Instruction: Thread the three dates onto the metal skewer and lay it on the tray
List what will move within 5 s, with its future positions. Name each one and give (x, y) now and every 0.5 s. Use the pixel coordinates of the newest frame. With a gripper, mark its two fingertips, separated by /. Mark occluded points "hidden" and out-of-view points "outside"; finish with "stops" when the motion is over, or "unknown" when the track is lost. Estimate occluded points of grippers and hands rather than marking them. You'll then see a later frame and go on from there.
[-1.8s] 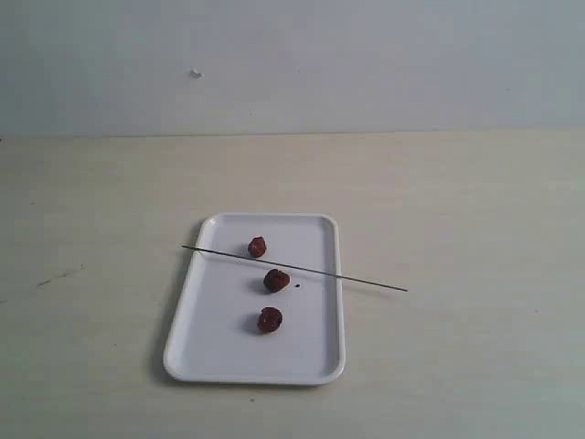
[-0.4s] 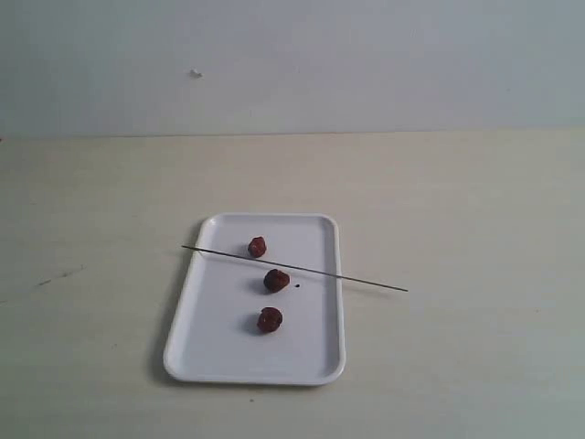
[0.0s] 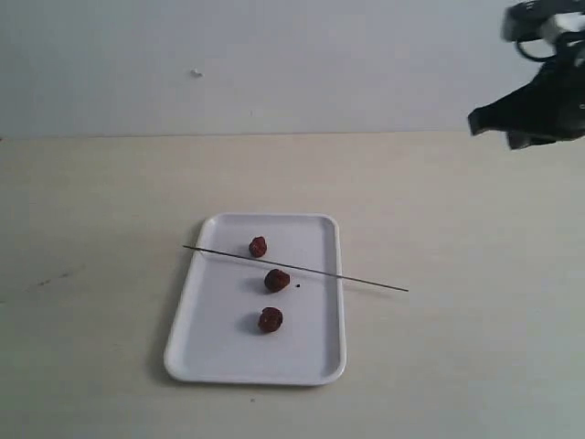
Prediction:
thin metal skewer: (294, 268) (294, 268) (294, 268) (296, 269) (296, 271) (297, 246) (331, 215) (386, 191) (441, 168) (431, 160) (422, 153)
robot's right gripper: (512, 145)/(512, 145) (332, 244)/(336, 235) (317, 282)/(324, 262) (314, 292)/(321, 273) (314, 294)/(319, 281) (322, 282)/(323, 281) (329, 188)/(329, 186) (387, 185)/(388, 184) (451, 188)/(452, 187) (437, 181)/(438, 180) (430, 176)/(431, 175)

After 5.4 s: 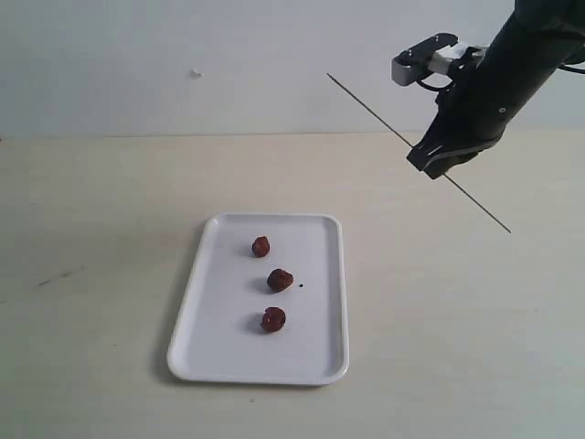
robot's left gripper: outside outside (214, 234)/(219, 240) (275, 277)/(252, 322) (285, 296)/(256, 335) (288, 297)/(259, 335) (294, 305)/(275, 337) (292, 303)/(275, 347) (290, 302)/(278, 347) (283, 306)/(270, 349) (285, 298)/(266, 339)

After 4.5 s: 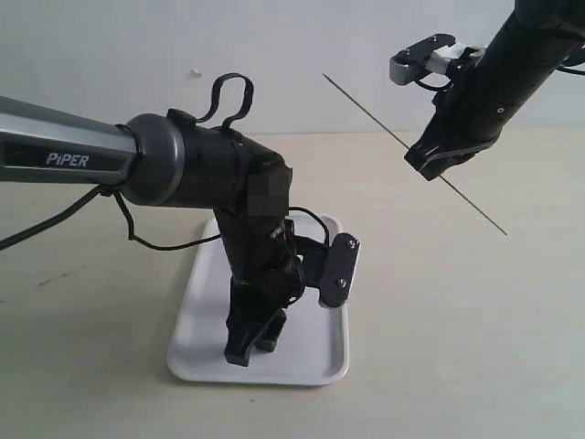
thin metal skewer: (415, 155) (413, 154) (412, 154) (412, 154) (412, 154) (412, 154) (411, 154) (386, 158) (357, 163) (328, 168) (295, 167)
dark red date: hidden hidden (278, 316) (279, 315) (281, 311) (284, 305) (279, 233) (250, 164) (217, 109) (184, 54) (178, 42)
robot's left gripper: (283, 306)/(270, 349) (285, 298)/(266, 339) (281, 306)/(270, 330) (283, 302)/(271, 329) (284, 303)/(271, 328) (284, 300)/(272, 327) (277, 234)/(276, 261) (223, 67)/(239, 61) (191, 49)/(203, 29) (181, 52)/(193, 30) (181, 51)/(192, 31)
robot's right gripper: (423, 176)/(424, 176) (420, 176)/(421, 175) (420, 176)/(421, 175) (420, 176)/(421, 175) (420, 176)/(421, 175) (420, 176)/(421, 175) (420, 176)/(421, 176) (386, 183)/(387, 183) (341, 183)/(341, 182) (337, 195)/(338, 194) (303, 204)/(304, 203)

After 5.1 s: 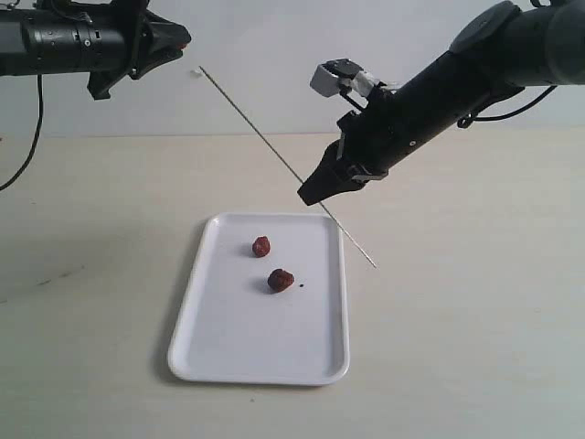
thin metal skewer: (288, 166) (281, 157) (277, 151) (275, 144) (273, 137) (269, 128) (268, 124) (267, 126) (266, 129) (270, 142) (269, 136)
dark red date: (178, 42) (186, 40) (194, 40) hidden hidden (199, 16) (199, 16) hidden hidden (191, 40) (195, 34)
robot's left gripper: (182, 49)/(191, 33) (188, 48)/(198, 32) (200, 45)/(209, 28) (205, 49)/(214, 33) (212, 54)/(221, 39) (230, 59)/(239, 45) (230, 61)/(240, 47) (214, 52)/(232, 20) (200, 54)/(221, 22) (201, 40)/(222, 7) (207, 41)/(225, 6)
robot's right gripper: (301, 199)/(302, 199) (296, 196)/(297, 195) (289, 187)/(289, 186) (289, 179)/(290, 179) (284, 172)/(285, 172) (275, 158)/(276, 157) (275, 157)/(275, 157) (275, 157)/(276, 157) (274, 162)/(275, 162) (280, 174)/(281, 173) (278, 168)/(279, 168)

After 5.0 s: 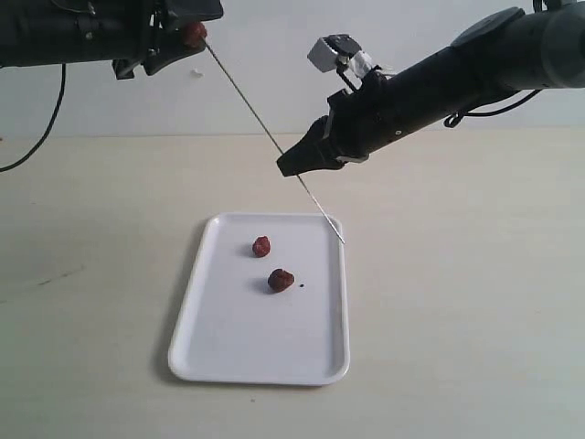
robot's left gripper: (207, 41)/(225, 6) (209, 37)/(221, 14) (210, 38)/(221, 19) (211, 44)/(221, 28) (212, 47)/(222, 31) (208, 44)/(225, 13) (210, 37)/(219, 22) (210, 39)/(219, 24) (211, 48)/(220, 35) (227, 61)/(237, 50) (227, 62)/(237, 50)

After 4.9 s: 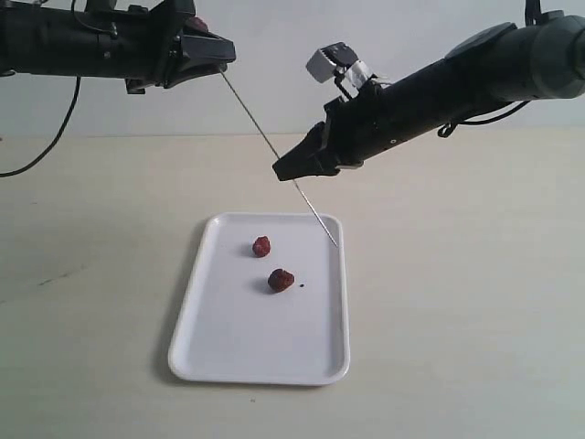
thin metal skewer: (267, 136) (305, 132) (344, 128) (382, 124) (378, 126) (376, 128) (376, 128) (376, 128) (374, 130) (367, 139) (345, 174)
dark red date: (197, 27) (238, 30) (279, 32) (320, 35) (317, 35) (316, 36) (315, 37) (315, 37) (310, 38) (295, 50) (253, 101)
robot's left gripper: (227, 62)/(237, 50) (222, 69)/(244, 43) (205, 91)/(231, 72) (239, 168)/(275, 181) (253, 243)/(300, 256) (263, 276)/(310, 290) (271, 281)/(301, 290) (272, 280)/(299, 288) (275, 280)/(295, 286) (252, 193)/(272, 192) (169, 121)/(177, 108)
robot's right gripper: (274, 172)/(274, 172) (276, 163)/(276, 162) (303, 157)/(303, 156) (385, 150)/(385, 150) (379, 150)/(380, 150) (378, 153)/(379, 153) (378, 153)/(379, 153) (378, 153)/(379, 153) (377, 153)/(378, 152) (374, 163)/(375, 163) (358, 219)/(358, 218)

